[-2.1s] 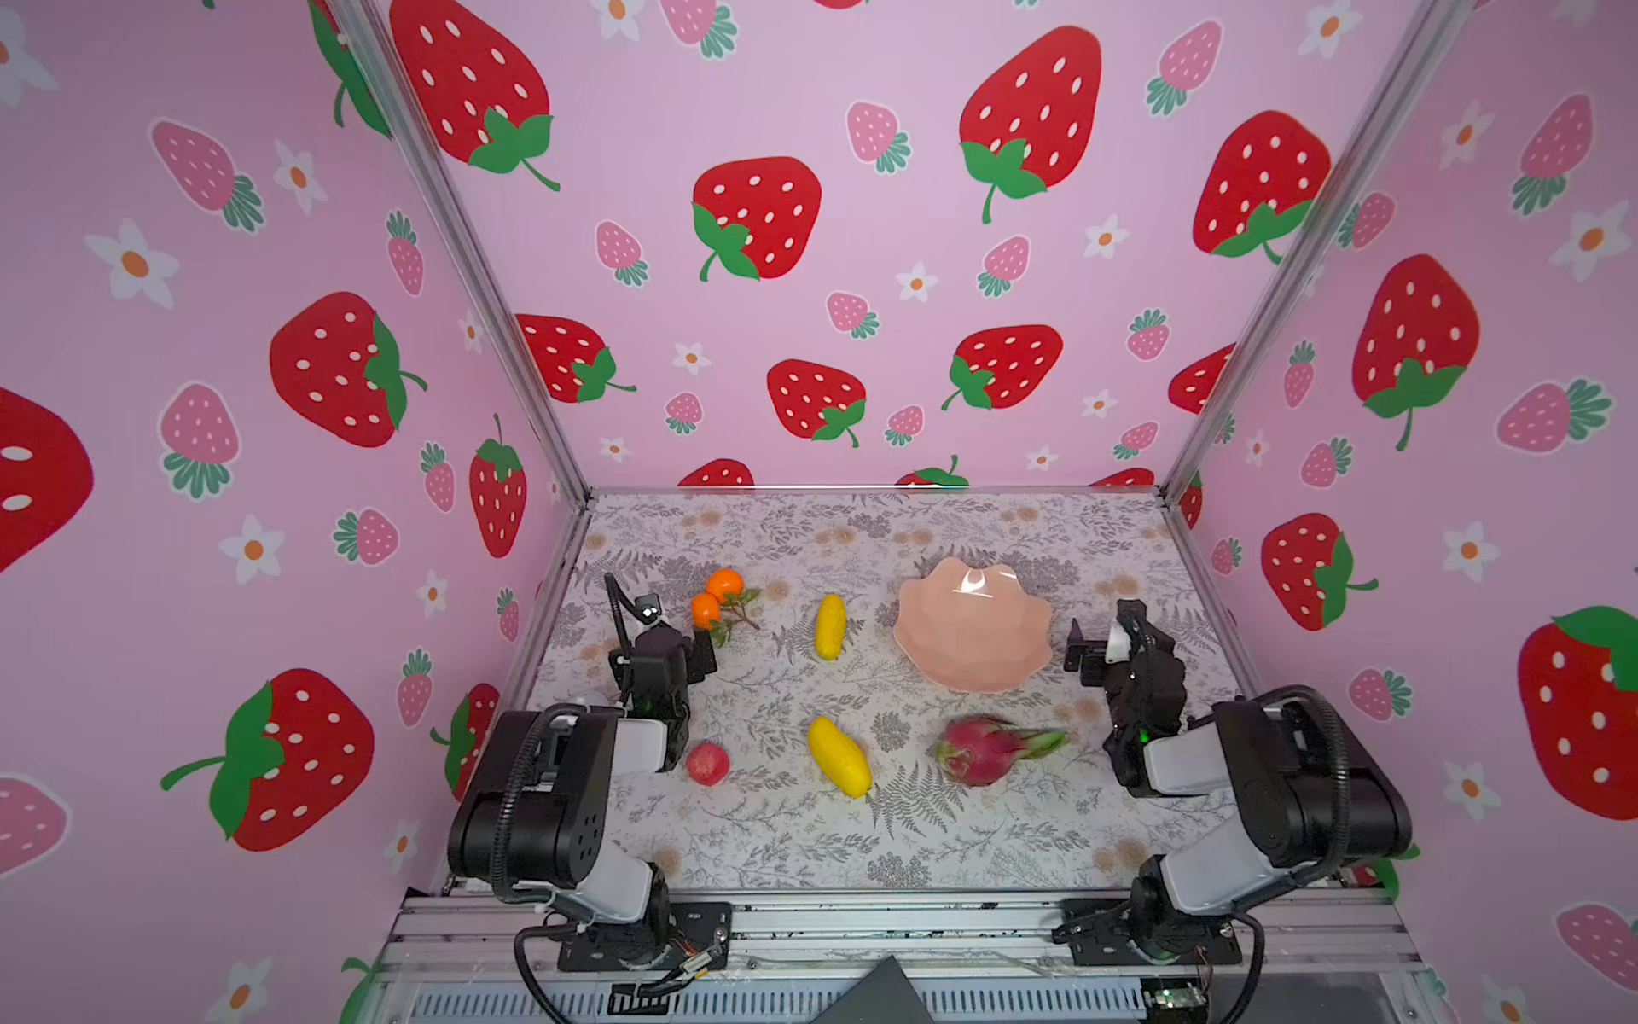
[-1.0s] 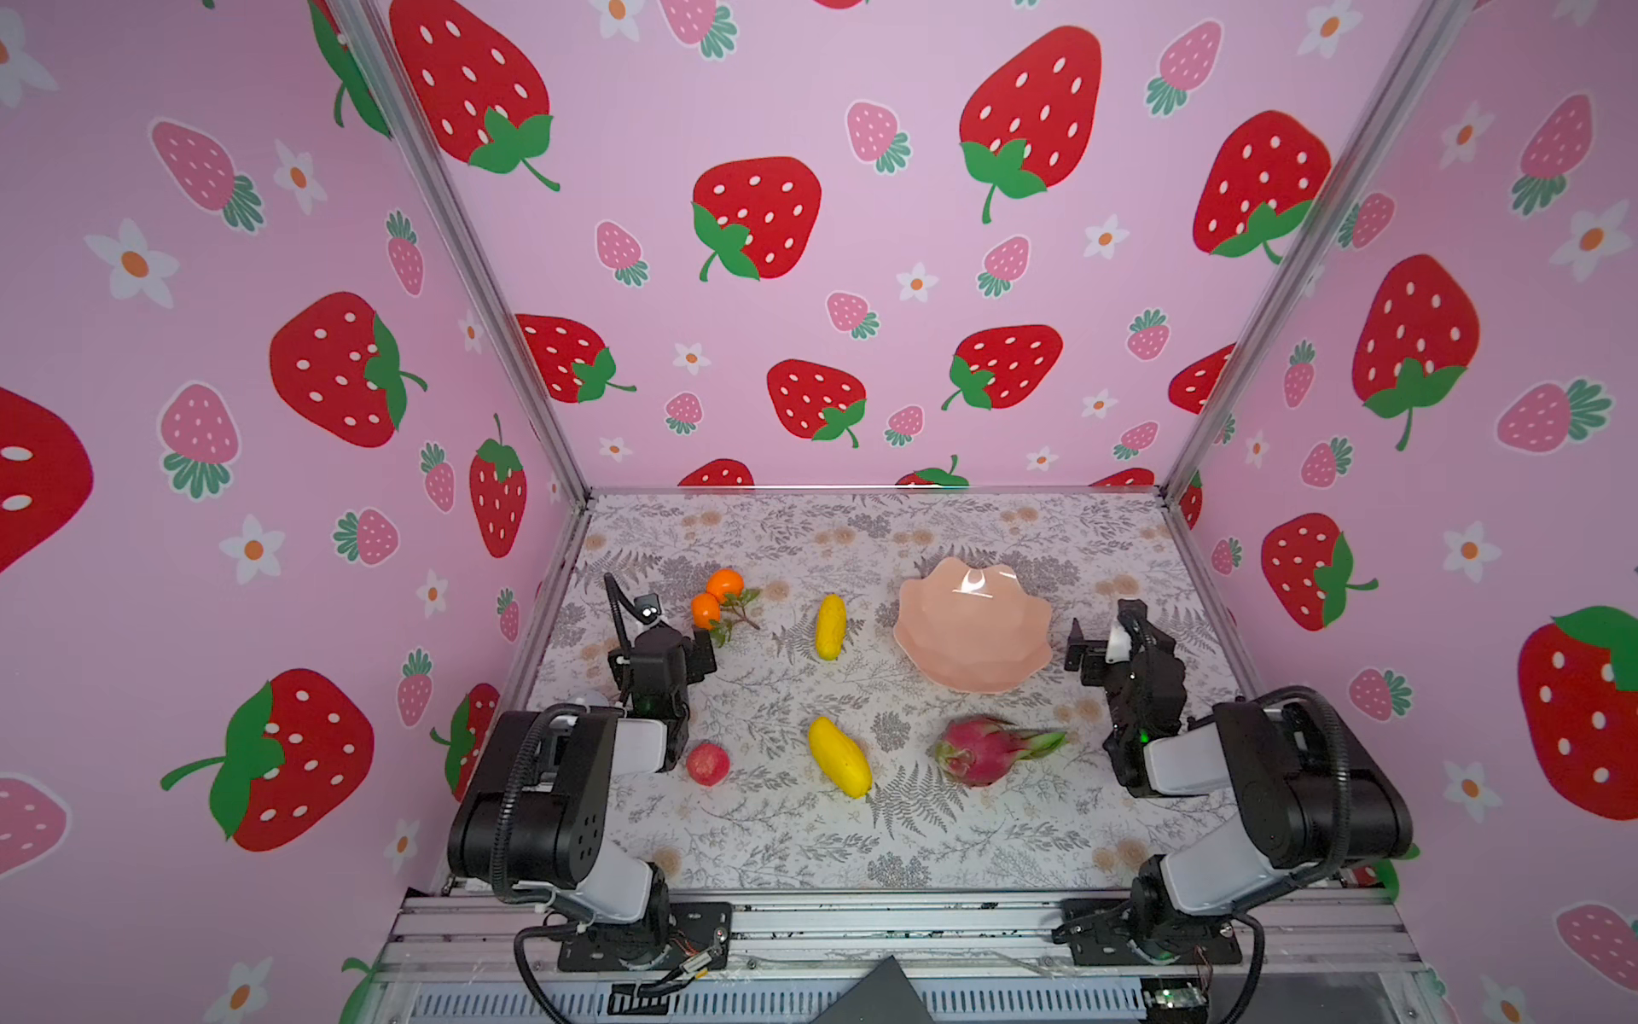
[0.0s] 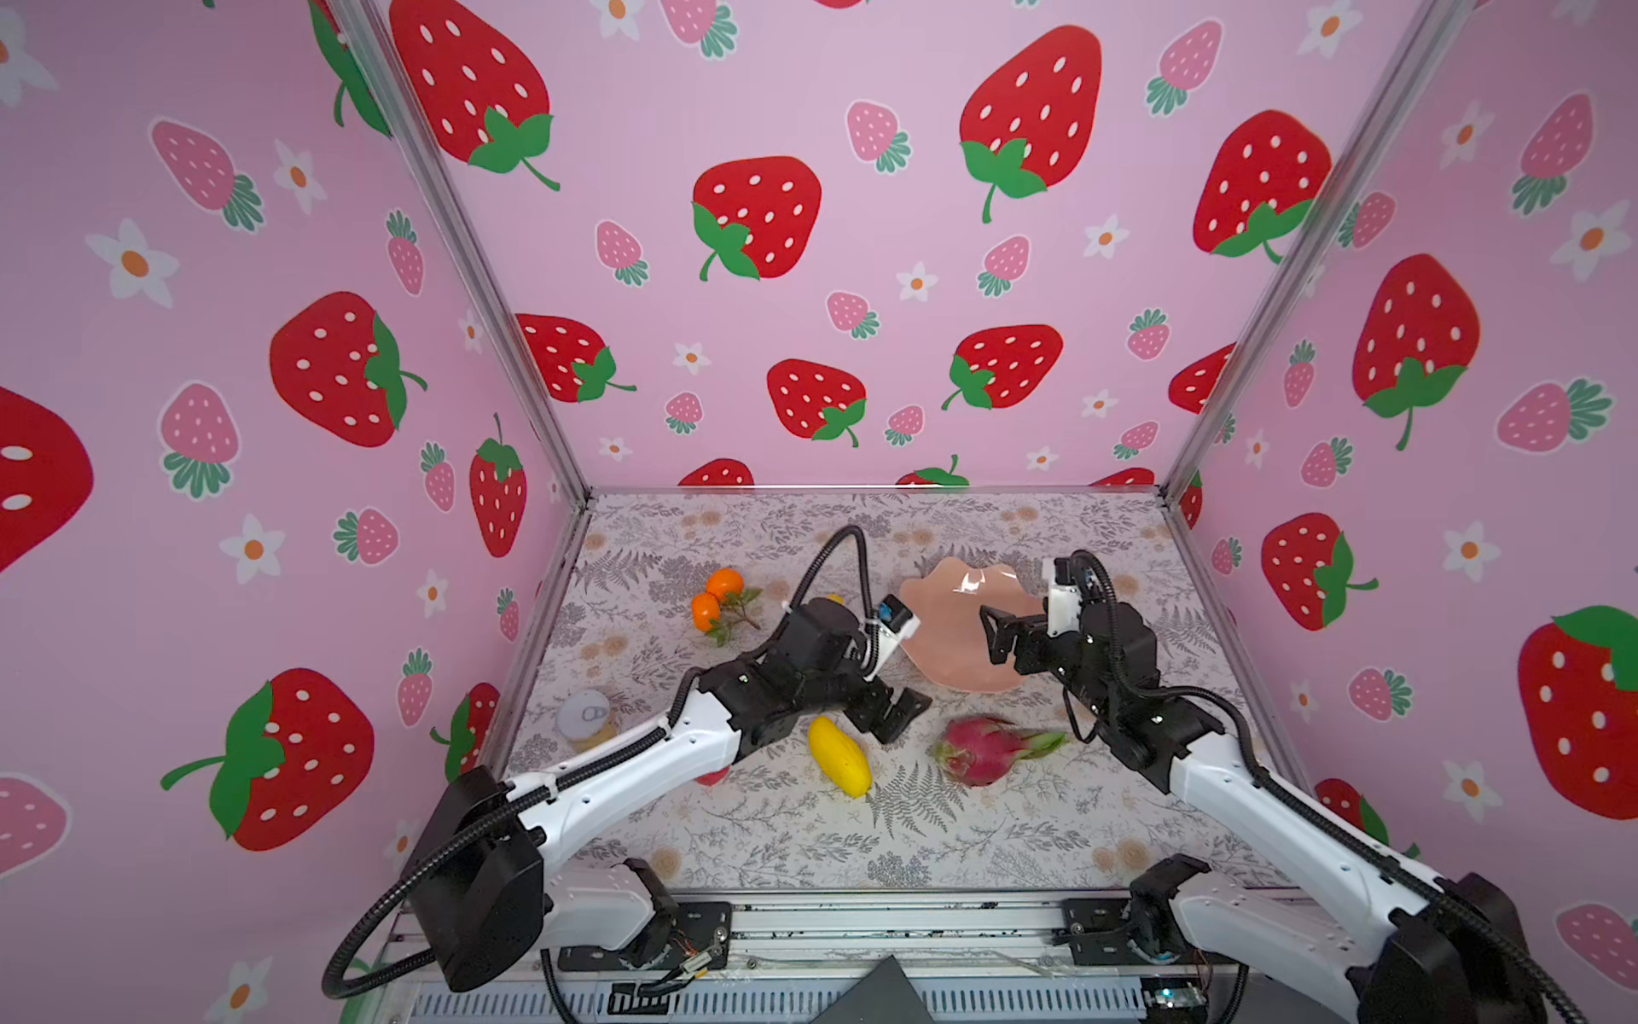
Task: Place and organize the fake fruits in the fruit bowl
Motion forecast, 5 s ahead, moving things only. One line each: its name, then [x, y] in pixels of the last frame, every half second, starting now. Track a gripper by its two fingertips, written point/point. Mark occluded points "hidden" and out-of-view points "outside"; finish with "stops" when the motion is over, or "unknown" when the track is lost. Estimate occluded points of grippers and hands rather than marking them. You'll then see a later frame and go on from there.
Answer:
pink dragon fruit: [988, 748] [988, 748] [997, 754] [1003, 756] [1002, 716] [985, 607] [965, 627] stops
robot's left gripper: [881, 653]/[925, 699] [945, 722]/[967, 784] [966, 718]/[986, 779] [976, 728]/[992, 782] [968, 681]/[990, 732] [947, 598]/[983, 629] [934, 618]/[971, 648] [933, 616]/[974, 651] [926, 584]/[973, 619] [694, 596]/[761, 588] [645, 657]/[712, 637]
robot's right gripper: [983, 609]/[1040, 605] [1030, 661]/[1086, 676] [1032, 670]/[1086, 683] [1032, 670]/[1086, 683] [1041, 648]/[1097, 660] [1013, 622]/[1070, 624] [1012, 612]/[1068, 614] [1012, 611]/[1068, 613] [1002, 609]/[1058, 607] [831, 563]/[868, 539] [747, 615]/[771, 592]

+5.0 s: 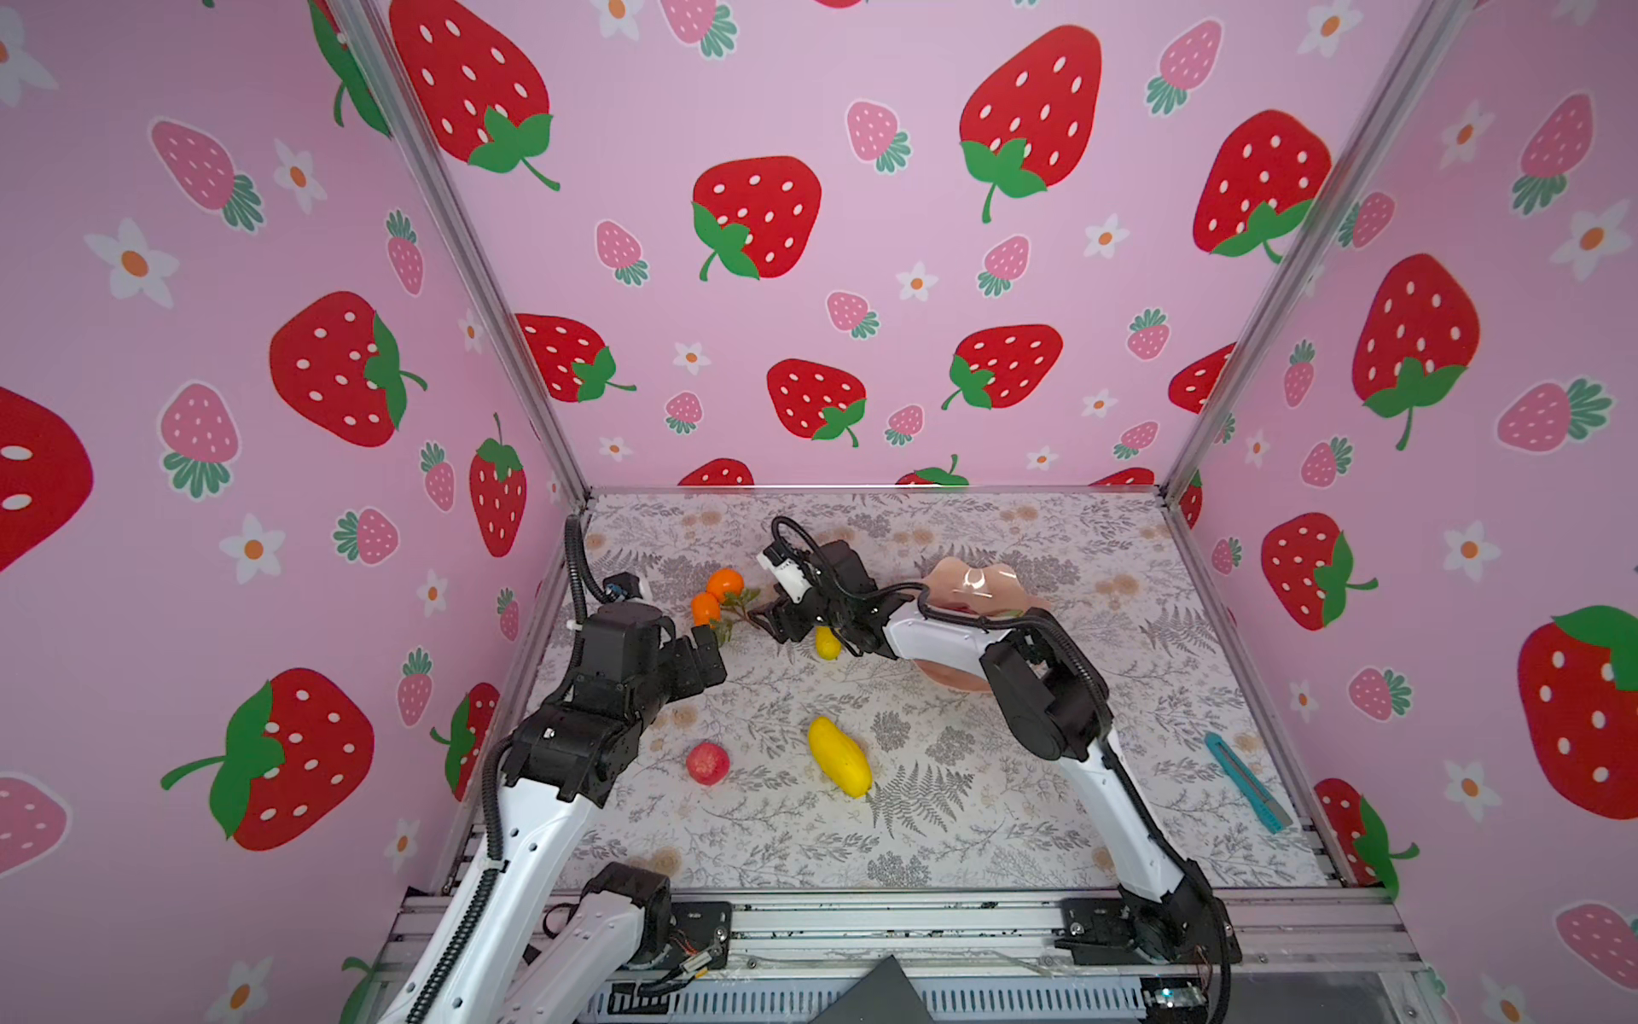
pair of oranges with leaves: [722, 602] [722, 602] [721, 601] [720, 596] [768, 552] [881, 533] [979, 574] [981, 585] stops
robot's left gripper: [645, 657]/[712, 637] [634, 661]/[701, 639] [633, 660]/[699, 636] [633, 662]/[698, 639] [642, 657]/[706, 634] [732, 621]/[785, 617] [800, 619]/[854, 630] [800, 620]/[857, 632] [797, 615]/[854, 627] [801, 619]/[851, 627] [812, 625]/[853, 630]
robot's right gripper: [746, 615]/[771, 592] [735, 623]/[755, 603] [737, 630]/[752, 615] [737, 622]/[743, 617] [748, 612]/[749, 612] [941, 555]/[941, 554] [986, 619]/[986, 619] [981, 620]/[982, 621] [982, 621]/[988, 624] [979, 606]/[1001, 615] [988, 595]/[1023, 592]

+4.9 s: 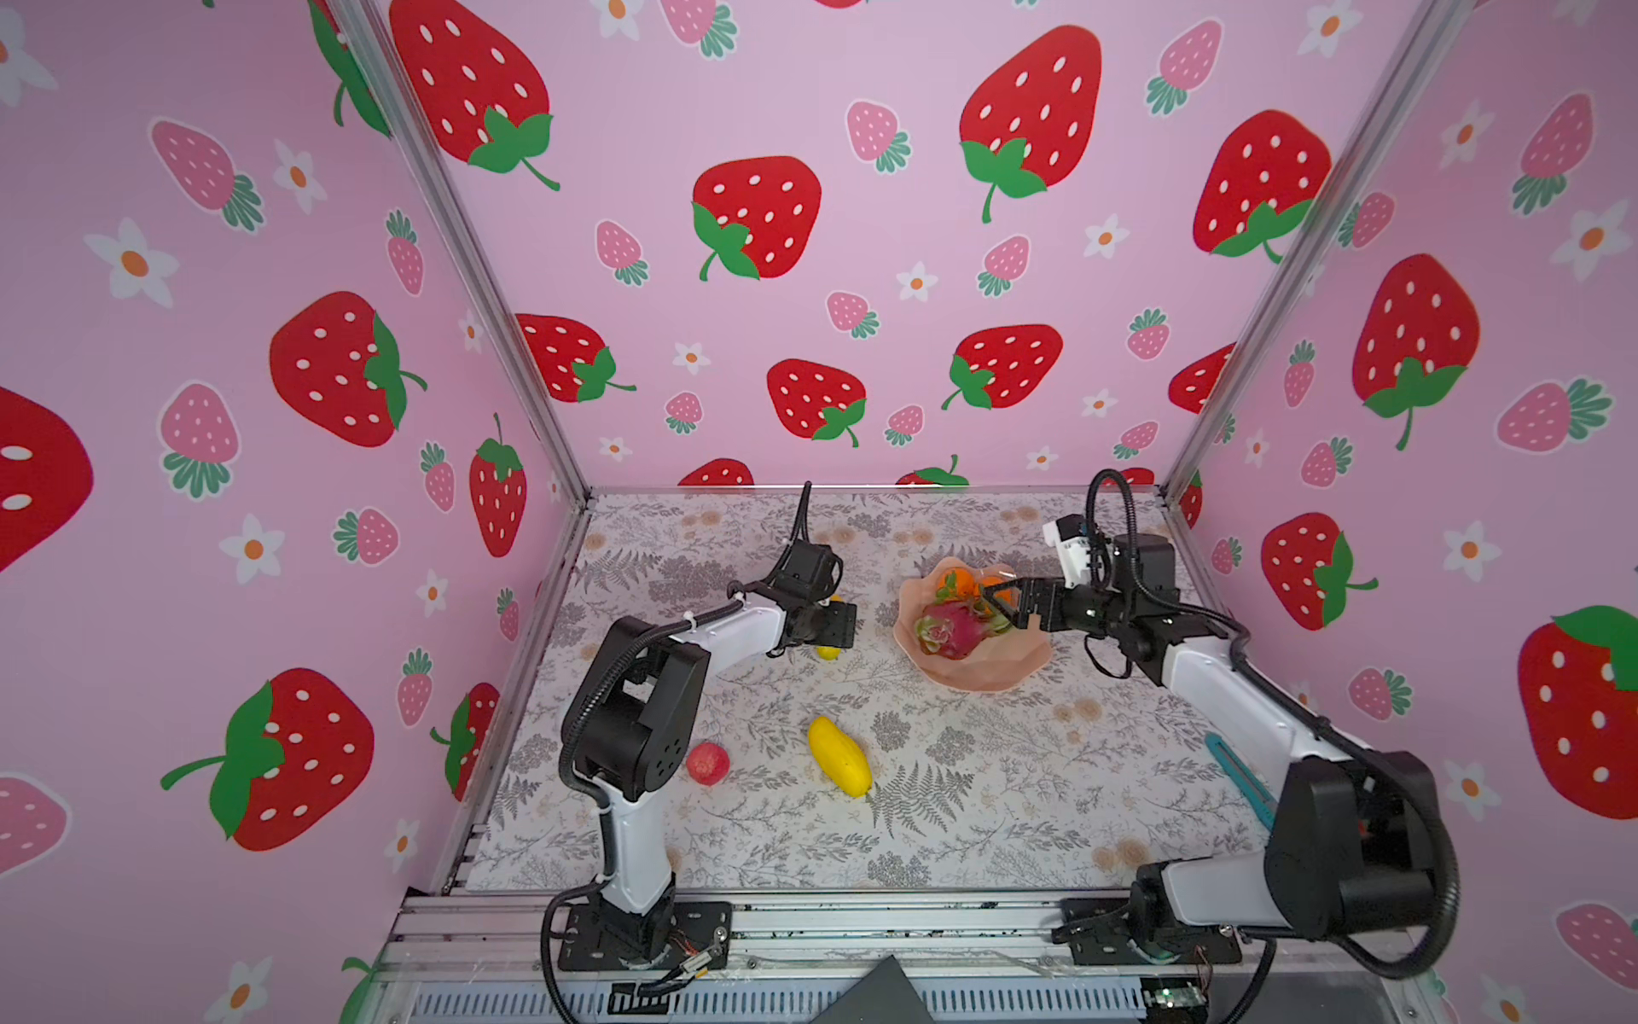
slim yellow fruit: [829, 625] [864, 629] [921, 637] [969, 640] [994, 645] stops
plump yellow mango: [837, 755] [837, 755] [837, 755] [837, 755] [837, 755] [837, 755] [837, 755] [837, 755] [837, 755] [859, 727] [986, 603]
robot's left gripper: [811, 623]/[853, 628] [821, 627]/[848, 630] [881, 623]/[905, 633] [970, 637]/[990, 655] [998, 640]/[1018, 658] [1000, 631]/[1027, 655] [868, 607]/[912, 625] [703, 709]/[766, 701] [694, 723]/[758, 711] [695, 722]/[759, 711] [788, 675]/[847, 678]
robot's right gripper: [985, 592]/[1020, 594] [986, 633]/[1022, 624] [1007, 650]/[1047, 647] [1032, 647]/[1072, 648] [1035, 649]/[1076, 651] [1035, 655]/[1075, 657] [976, 676]/[1013, 662] [825, 734]/[859, 700] [824, 767]/[852, 737] [833, 749]/[850, 732] [977, 612]/[1000, 607]

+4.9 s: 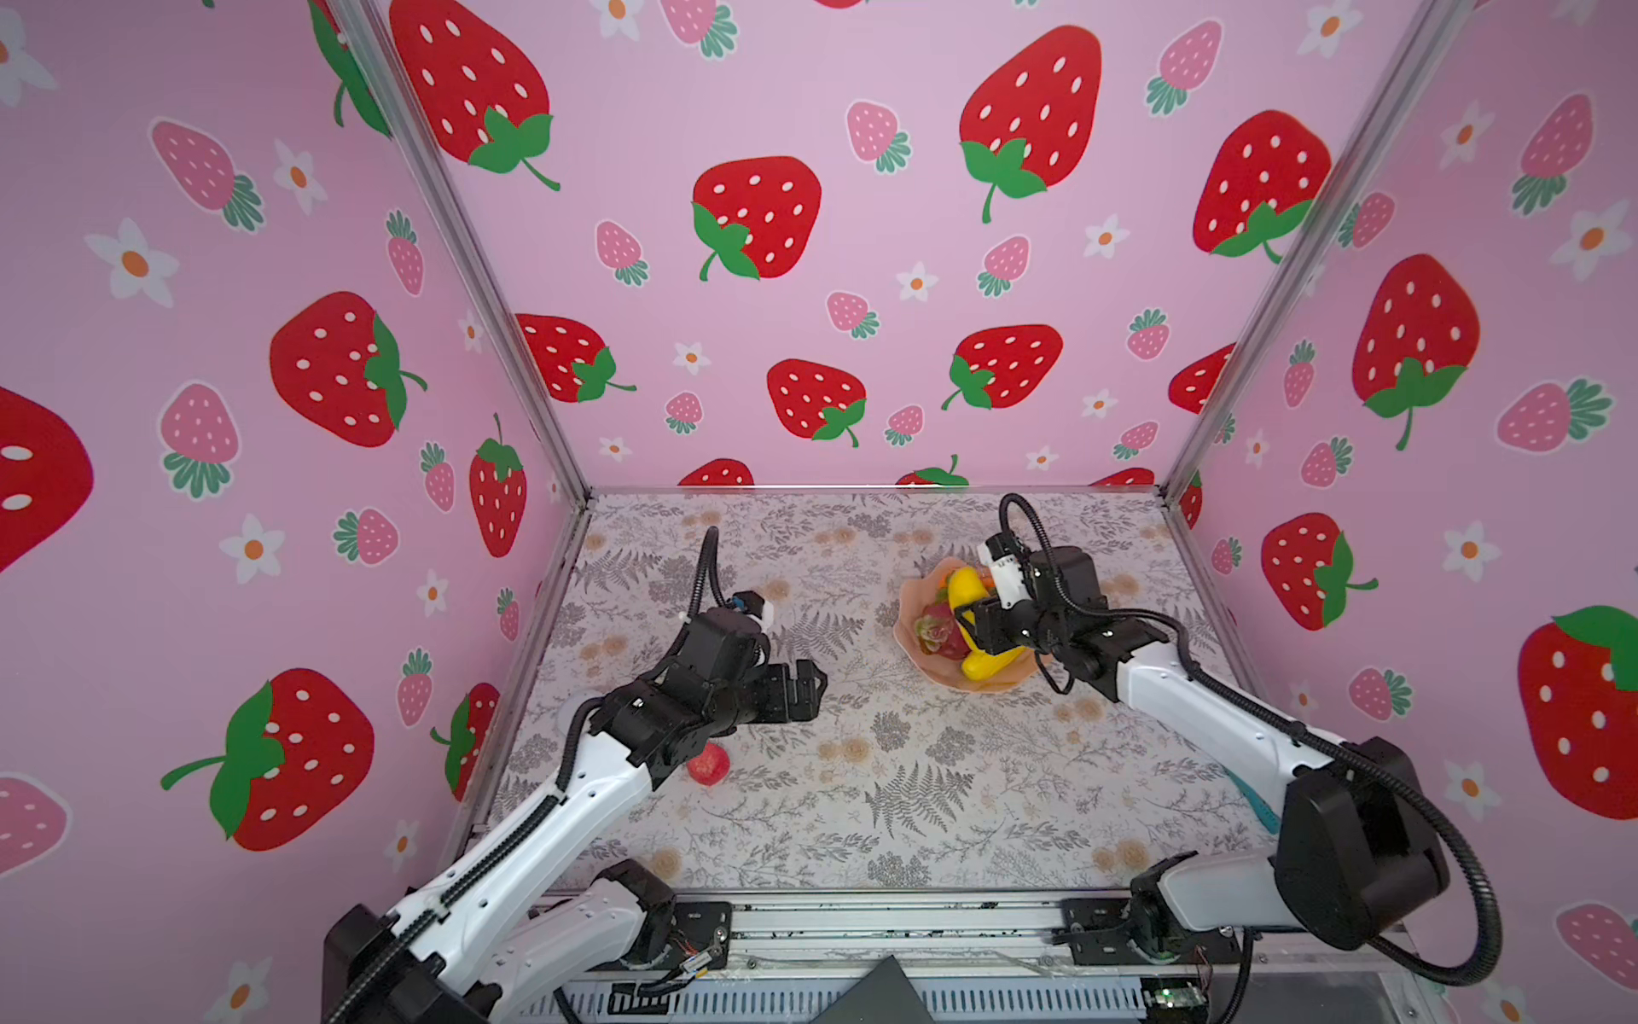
plump yellow mango: [975, 604] [1029, 596] [1029, 616] hidden hidden hidden [1029, 617] stops
robot's left gripper: [765, 682]/[826, 681] [823, 642]/[882, 650] [825, 638]/[884, 648] [745, 677]/[809, 675] [678, 758]/[741, 738] [692, 777]/[735, 760] [744, 712]/[777, 702] [886, 583]/[915, 582] [903, 586]/[932, 588] stops
robot's right gripper: [953, 615]/[976, 609] [1011, 606]/[1036, 603] [1008, 613]/[1042, 609] [1005, 597]/[1053, 589] [882, 679]/[912, 637] [871, 693]/[898, 651] [908, 671]/[946, 644] [967, 638]/[1012, 627] stops

